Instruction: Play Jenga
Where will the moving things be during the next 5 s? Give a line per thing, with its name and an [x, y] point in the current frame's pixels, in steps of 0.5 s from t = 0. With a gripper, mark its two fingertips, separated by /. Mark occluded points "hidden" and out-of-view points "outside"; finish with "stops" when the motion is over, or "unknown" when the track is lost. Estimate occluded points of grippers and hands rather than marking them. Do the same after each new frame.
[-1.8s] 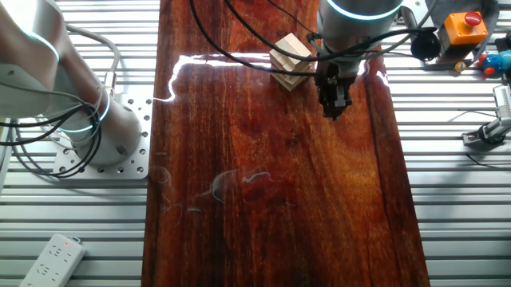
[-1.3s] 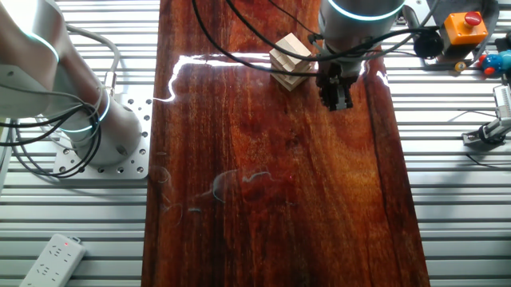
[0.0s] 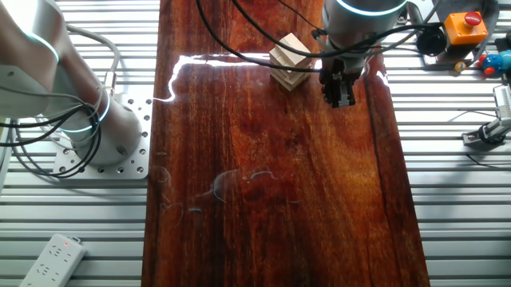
gripper: [329, 100]/[329, 100] [330, 98]/[330, 98] [331, 98]/[331, 98] [331, 98]/[331, 98] [332, 92]/[332, 92] [333, 87]/[333, 87] [331, 85]/[331, 85] [331, 86]/[331, 86] [330, 85]/[330, 85] stops

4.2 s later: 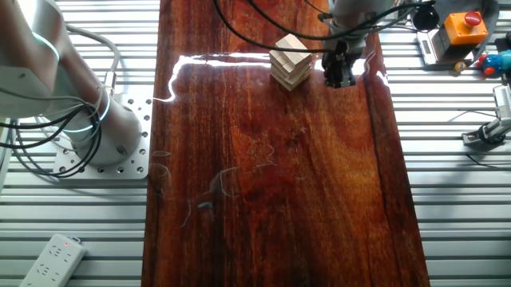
gripper: [329, 85]/[329, 85] [328, 83]/[328, 83] [325, 86]/[325, 86] [319, 91]/[319, 91] [318, 94]/[318, 94] stops

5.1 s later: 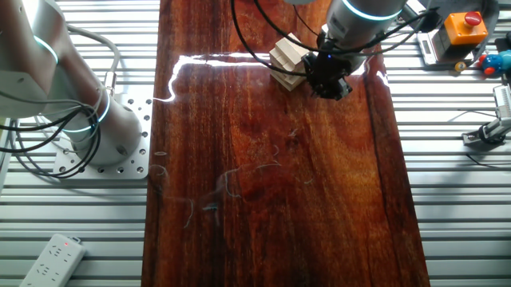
gripper: [315, 96]/[315, 96] [315, 95]/[315, 95] [315, 95]/[315, 95] [315, 96]/[315, 96] [315, 96]/[315, 96] [309, 98]/[309, 98] [294, 94]/[294, 94] [285, 91]/[285, 91] [282, 88]/[285, 91] [279, 80]/[289, 91] [279, 77]/[289, 89]

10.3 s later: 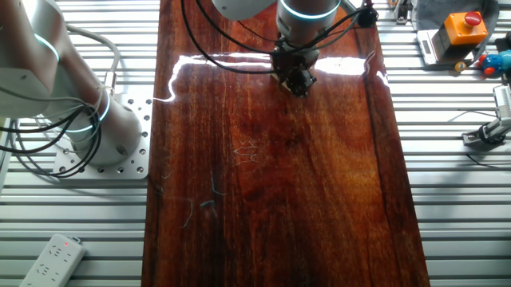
gripper: [284, 83]/[293, 94] [286, 84]/[296, 95] [286, 85]/[296, 96] [286, 85]/[296, 97] [289, 86]/[298, 97] stops

